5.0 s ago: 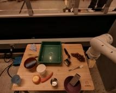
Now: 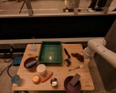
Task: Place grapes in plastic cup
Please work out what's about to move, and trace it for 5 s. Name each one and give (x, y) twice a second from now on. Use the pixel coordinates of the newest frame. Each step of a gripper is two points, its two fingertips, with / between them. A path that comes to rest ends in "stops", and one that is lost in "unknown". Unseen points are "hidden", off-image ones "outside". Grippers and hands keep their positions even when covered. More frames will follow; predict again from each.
robot's right gripper: (84, 65)/(80, 53) (83, 65)/(80, 54) (83, 65)/(80, 54) (82, 64)/(80, 53) (81, 63)/(80, 53) (80, 63)/(79, 54) (80, 62)/(79, 54) (79, 61)/(79, 56) (79, 56)/(79, 55) (79, 54)/(79, 54) (80, 53)/(79, 52)

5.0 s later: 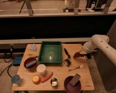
bunch of dark red grapes: (79, 55) (77, 55) (74, 54) (72, 54) (69, 53) (67, 53) (65, 53) (62, 52) (60, 52) (57, 52) (55, 51)
robot's right gripper: (80, 53)/(79, 52) (80, 52)/(80, 51) (79, 51)/(79, 50) (78, 50)/(78, 50) (76, 50)/(76, 49) (73, 50)/(73, 49) (71, 49)/(70, 48) (68, 48)/(68, 47) (64, 47)/(64, 47) (59, 47)/(59, 47) (55, 47)/(55, 47)

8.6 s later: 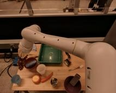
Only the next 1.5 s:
bunch of dark red grapes: (21, 62) (18, 65) (14, 71) (13, 73)
robot's right gripper: (20, 58)/(19, 58) (15, 62)/(14, 61) (11, 67)/(10, 67) (9, 70)/(8, 70)

